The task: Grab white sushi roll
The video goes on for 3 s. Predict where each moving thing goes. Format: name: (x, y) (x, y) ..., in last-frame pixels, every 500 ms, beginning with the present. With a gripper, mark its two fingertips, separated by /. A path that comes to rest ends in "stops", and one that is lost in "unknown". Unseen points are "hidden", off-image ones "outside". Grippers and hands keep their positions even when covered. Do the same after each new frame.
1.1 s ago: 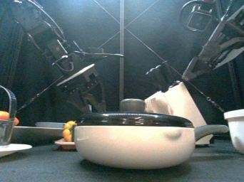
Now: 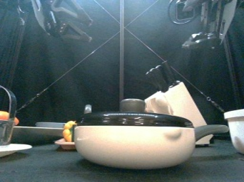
left gripper: (91, 23)/(91, 40) (78, 34)/(73, 51) (81, 30)/(77, 33) (79, 27)/(77, 29) (77, 32)/(75, 34) (76, 33)/(75, 35) (75, 34)/(74, 36)
right gripper: (183, 46)/(188, 47) (183, 40)/(189, 41) (214, 46)/(215, 58) outside (237, 63)/(240, 78) (234, 65)/(240, 81) (230, 51)/(236, 62)

